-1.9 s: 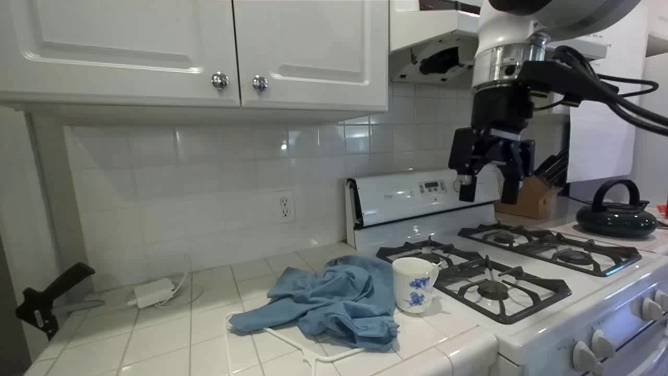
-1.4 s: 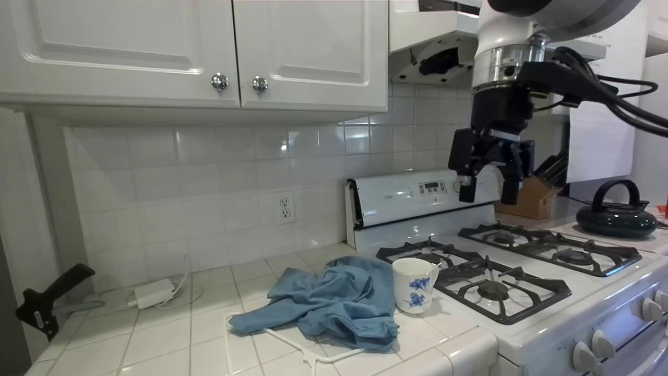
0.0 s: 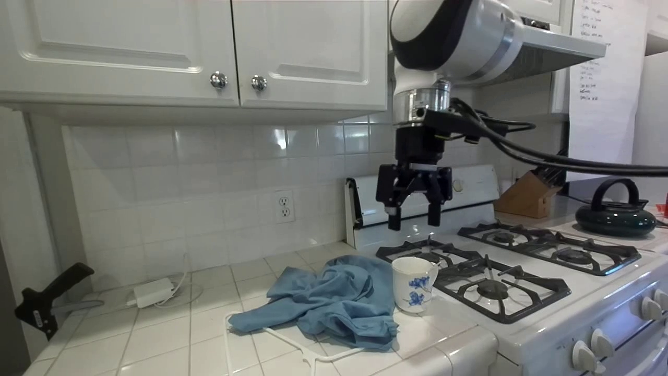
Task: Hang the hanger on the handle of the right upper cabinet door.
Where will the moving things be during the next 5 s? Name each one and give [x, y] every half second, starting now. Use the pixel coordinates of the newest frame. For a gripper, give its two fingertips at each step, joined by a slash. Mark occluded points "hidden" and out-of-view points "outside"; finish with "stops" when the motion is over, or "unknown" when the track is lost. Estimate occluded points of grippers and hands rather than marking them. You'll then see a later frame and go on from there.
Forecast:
gripper: [434, 225]/[398, 230] [386, 244]/[351, 255] [371, 252]/[336, 264] [363, 260]/[326, 272] [325, 273]/[286, 287] [312, 302]/[273, 320] [313, 312]/[278, 333] [308, 313]/[273, 337] [308, 330]/[274, 355] [304, 341]/[281, 359] [302, 335]/[276, 355]

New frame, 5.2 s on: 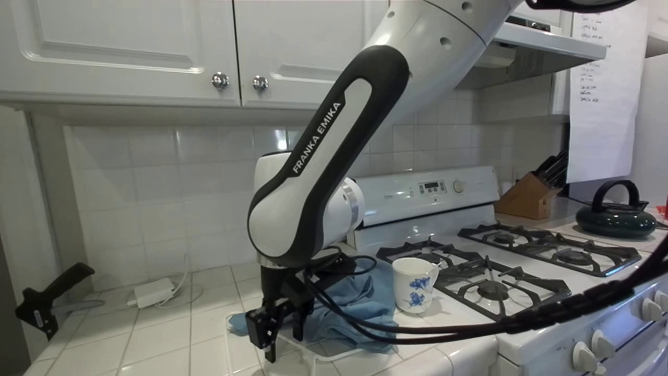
white plastic hanger: [274, 363] [273, 364] [269, 366] [261, 366] [254, 364] [244, 352] [241, 338] [289, 320] [313, 284] [307, 236] [299, 189]
gripper: [297, 337]/[272, 356] [295, 342]/[270, 361] [290, 345]/[275, 356] [286, 347]/[283, 349] [278, 343]/[274, 345] [246, 318]/[242, 320] [262, 307]/[259, 309] [299, 278]/[297, 281] [290, 239]/[289, 242] [283, 203]/[284, 205] [269, 164]/[271, 167]

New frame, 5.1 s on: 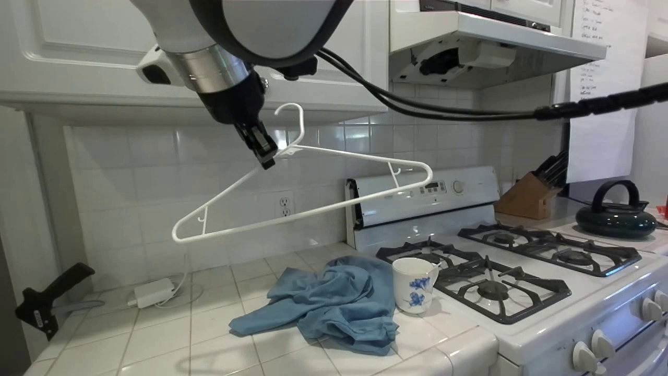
white plastic hanger: [297, 183] [288, 159] [295, 151] [306, 153] [304, 149] [298, 150] [289, 155] [281, 160] [276, 161] [264, 165] [253, 164]
gripper: [265, 160]/[267, 163] [242, 130]/[245, 133] [264, 128]/[267, 131] [266, 128]/[269, 131] [268, 126]/[271, 129] [266, 127]/[268, 130] [260, 134]/[263, 137] [252, 136]/[255, 139] [251, 139]/[254, 142] [244, 139]/[254, 149] [217, 131]/[242, 161]

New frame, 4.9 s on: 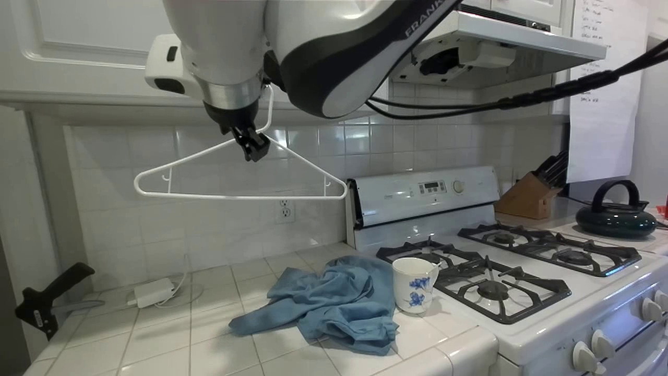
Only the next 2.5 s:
white plastic hanger: [248, 164] [265, 164] [249, 165] [258, 165] [267, 164] [272, 164]
gripper: [226, 131]/[248, 155] [208, 140]/[230, 177] [233, 168]/[241, 205] [237, 182]/[228, 226] [249, 182]/[230, 232] [248, 183]/[228, 233]

